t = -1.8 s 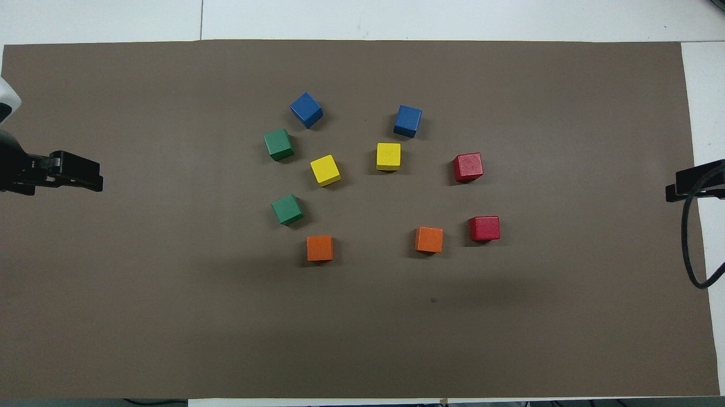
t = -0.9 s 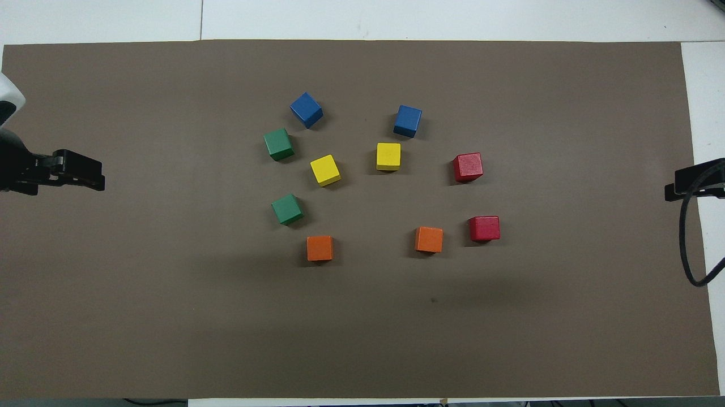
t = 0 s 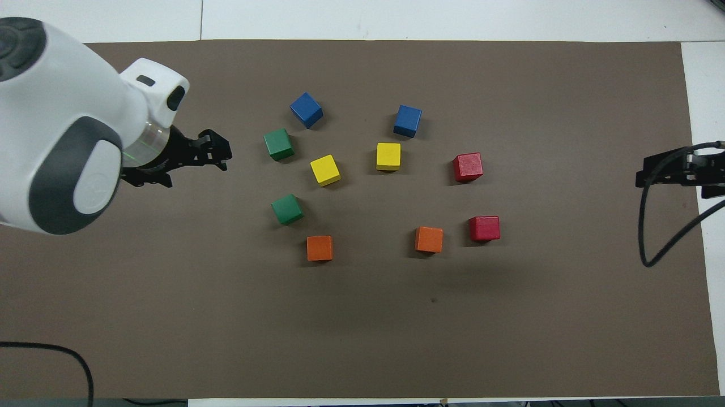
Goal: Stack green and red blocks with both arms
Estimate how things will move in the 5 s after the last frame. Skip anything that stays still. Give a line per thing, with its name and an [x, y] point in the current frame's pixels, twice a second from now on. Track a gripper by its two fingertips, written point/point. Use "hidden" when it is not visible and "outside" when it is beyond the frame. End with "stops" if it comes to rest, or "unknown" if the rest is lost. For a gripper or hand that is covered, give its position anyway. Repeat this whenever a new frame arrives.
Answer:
green block: [288, 209] [288, 209] [288, 209] [288, 209] [288, 209] [288, 209] [288, 209] [292, 210] [258, 201] [192, 187] [145, 178]
robot's left gripper: [219, 164]/[168, 180] [262, 173]/[219, 188] [290, 177]/[250, 195] [299, 184]/[261, 201] [301, 192]/[264, 209] [304, 193]/[268, 211] [304, 195]/[269, 213] [304, 200]/[280, 213] [271, 194]/[248, 201] [193, 182]/[169, 184] [157, 174]/[132, 176]
robot's right gripper: [704, 190]/[642, 180] [611, 186]/[557, 179] [563, 205]/[515, 202] [548, 211]/[502, 209] [528, 208]/[484, 207] [516, 214]/[474, 212] [505, 223]/[464, 221] [506, 227]/[466, 225] [508, 229]/[468, 226] stops

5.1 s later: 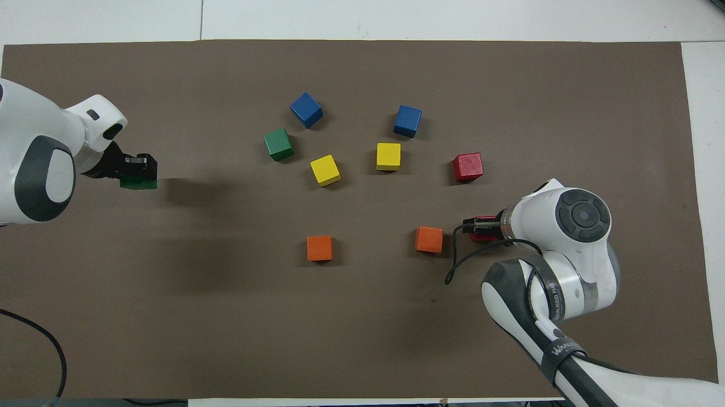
red block: [485, 228] [485, 228] [492, 225] [524, 218] [574, 206] [580, 196] stops
robot's left gripper: [151, 174]/[127, 175] [147, 172]/[124, 173] [150, 176]/[127, 176] [152, 177]/[129, 178] [153, 179]/[130, 180] [158, 174]/[119, 177] [155, 149]/[113, 153] [218, 133]/[176, 143] [277, 124]/[237, 139] [289, 127]/[251, 142] [291, 129]/[255, 144]
robot's right gripper: [512, 230]/[472, 227] [509, 228]/[471, 225] [500, 227]/[477, 226] [534, 212]/[511, 211] [589, 204]/[565, 204] [591, 192]/[568, 193] [590, 189]/[567, 190] [589, 189]/[566, 189] [589, 189]/[566, 189] [597, 188]/[561, 188] [606, 173]/[568, 174]

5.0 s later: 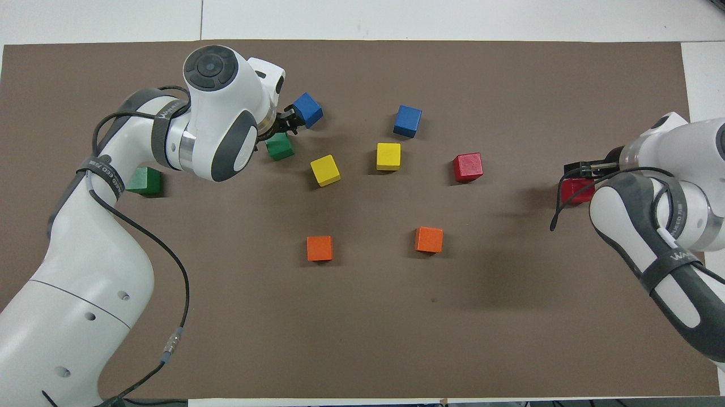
green block: [279, 144] [279, 144] [279, 144] [264, 147] [200, 145] [135, 158] [120, 167] [120, 172] stops
robot's left gripper: [291, 129]/[255, 145] [295, 135]/[260, 152] [295, 135]/[260, 152] [283, 143]/[262, 153] [214, 141]/[189, 147] [149, 160]/[122, 160] [135, 167]/[109, 168] [135, 171]/[110, 173] stops
robot's right gripper: [606, 172]/[568, 173] [616, 131]/[570, 136] [590, 131]/[544, 136] [568, 136]/[522, 137] [530, 130]/[486, 130] [492, 138]/[449, 138] [494, 151]/[454, 149] [491, 162]/[451, 160] [488, 168]/[450, 169] [487, 168]/[452, 170] [487, 165]/[465, 165]

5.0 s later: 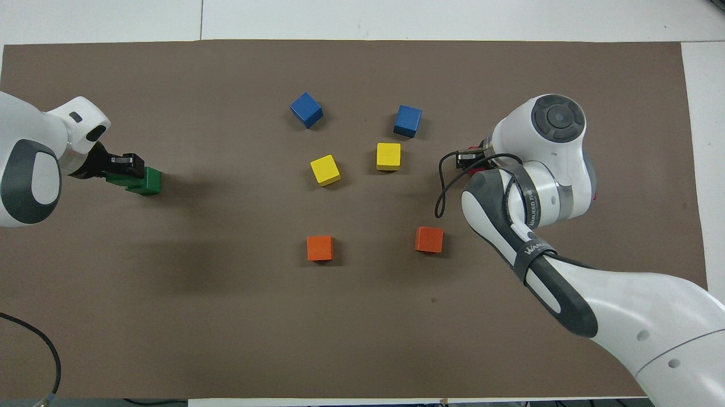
red block: [481, 161] [561, 133] [584, 165] [591, 181] stops
robot's left gripper: [138, 172]/[114, 174] [141, 173]/[117, 176] [140, 174]/[116, 176] [141, 175]/[117, 177] [142, 175]/[117, 177] [147, 173]/[105, 176] [125, 170]/[78, 173] [94, 188]/[38, 190] [109, 193]/[53, 193] [110, 185]/[55, 188] [116, 185]/[61, 187]
robot's right gripper: [489, 164]/[466, 164] [570, 136]/[544, 137] [589, 171]/[564, 170] [603, 189]/[579, 189] stops

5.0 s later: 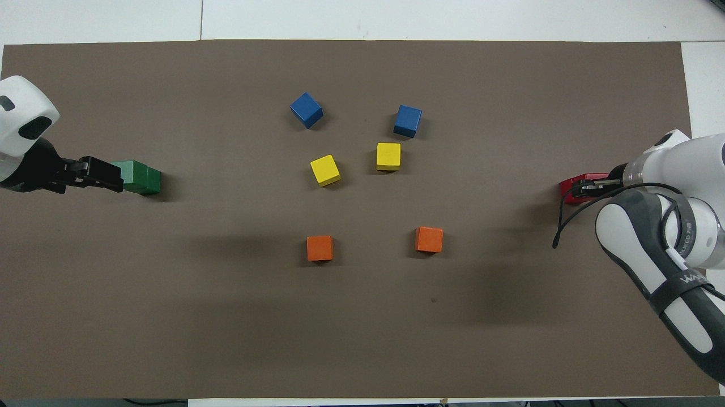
robot's right gripper: [600, 191]/[576, 191] [604, 191]/[573, 191] [611, 188]/[572, 188] [616, 163]/[571, 163] [656, 151]/[600, 151] outside/[660, 183] outside/[678, 188] outside/[685, 188] outside/[684, 188] outside/[691, 188] outside/[693, 189]

